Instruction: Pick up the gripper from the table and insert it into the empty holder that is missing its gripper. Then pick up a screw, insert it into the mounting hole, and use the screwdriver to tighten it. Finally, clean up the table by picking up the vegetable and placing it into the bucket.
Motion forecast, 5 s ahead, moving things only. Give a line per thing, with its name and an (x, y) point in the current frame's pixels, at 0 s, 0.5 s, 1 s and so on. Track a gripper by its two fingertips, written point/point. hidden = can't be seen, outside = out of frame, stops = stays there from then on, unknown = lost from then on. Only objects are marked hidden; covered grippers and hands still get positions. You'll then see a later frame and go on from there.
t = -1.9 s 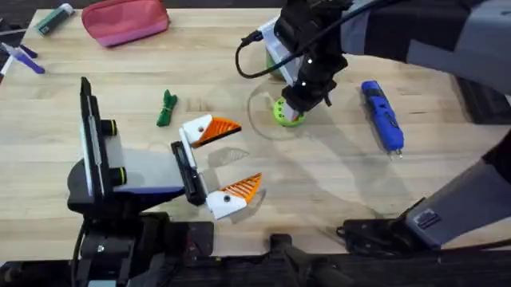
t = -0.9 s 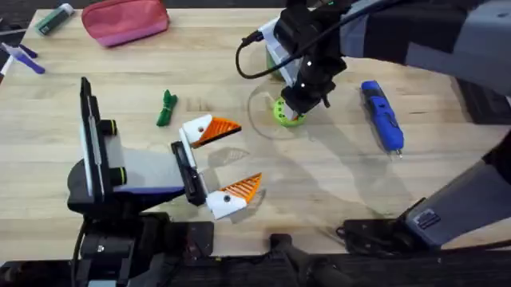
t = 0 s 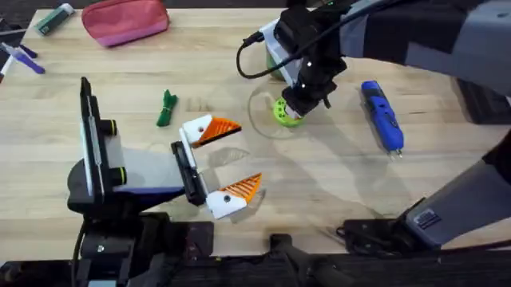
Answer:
right gripper: (294, 119)/(296, 117) (300, 105)/(302, 103) (309, 89)/(311, 88) (303, 82)/(305, 80) (282, 89)/(284, 87) (258, 104)/(259, 101) (233, 119)/(233, 116) (227, 120)/(227, 117) (225, 122)/(224, 119) stops

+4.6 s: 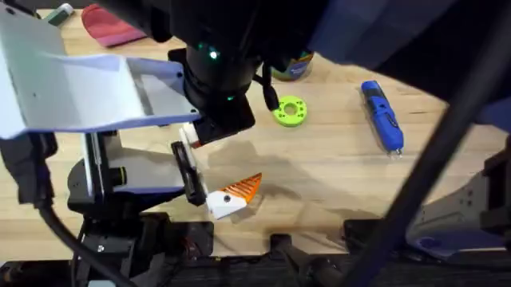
right gripper: (224, 124)/(223, 121) (224, 125)/(223, 122) (222, 126)/(221, 122) (220, 126)/(220, 123) (220, 126)/(219, 123) (219, 128)/(219, 125) (219, 129)/(218, 126) (211, 130)/(211, 127) (209, 130)/(209, 127) stops

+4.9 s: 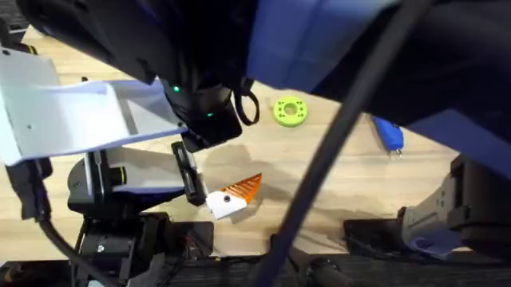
right gripper: (207, 131)/(206, 128) (204, 131)/(203, 128) (202, 131)/(201, 128) (201, 131)/(200, 128) (209, 153)/(195, 109) (216, 143)/(216, 88) (281, 104)/(318, 72) (344, 92)/(401, 80) (368, 95)/(426, 92) stops

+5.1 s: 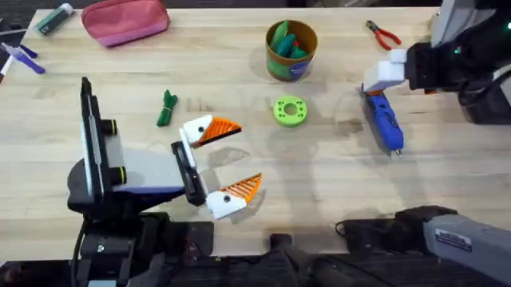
small black screw: (200, 129) (202, 131) (206, 144) (209, 152) stops
left gripper: (241, 129)/(261, 173) (242, 131)/(260, 170) (248, 141)/(255, 158) (251, 147)/(252, 150) stops
right gripper: (367, 95)/(426, 92) (367, 95)/(426, 92) (367, 95)/(426, 92) (367, 94)/(425, 92) (365, 95)/(419, 92) (361, 99)/(409, 93) (358, 103)/(402, 96) (356, 108)/(400, 101) (354, 113)/(397, 105) (353, 115)/(396, 107) (350, 116)/(393, 107)

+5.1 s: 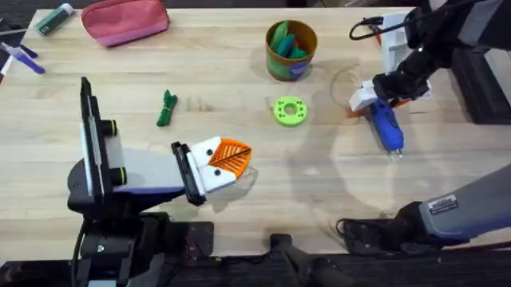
blue electric screwdriver: (383, 117) (383, 117) (382, 117) (381, 119) (382, 108) (362, 48) (338, 0) (305, 2) (271, 4) (246, 23) (227, 52)
right gripper: (350, 116)/(392, 108) (357, 115)/(390, 108) (365, 113)/(388, 108) (367, 112)/(390, 109) (370, 100)/(393, 97) outside outside outside outside (225, 0)/(240, 0) (212, 41)/(222, 20)

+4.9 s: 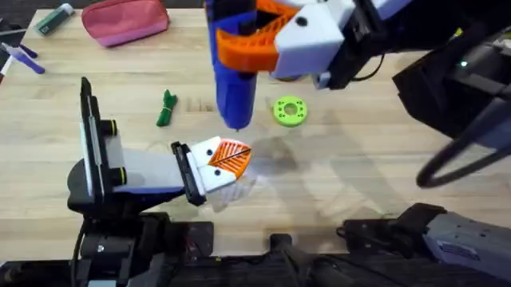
blue electric screwdriver: (233, 49) (201, 63) (185, 70) (179, 74) (177, 80) (176, 84) (176, 87) (176, 88) (176, 90) (176, 92) (167, 81)
right gripper: (217, 32)/(228, 13) (189, 76)/(198, 49) (176, 100)/(182, 68) (172, 109)/(177, 75) (170, 112)/(175, 79) (169, 113)/(174, 81) (170, 115)/(174, 83) (171, 116)/(175, 84) (170, 117)/(174, 85) (170, 118)/(174, 85) (160, 110)/(165, 76)

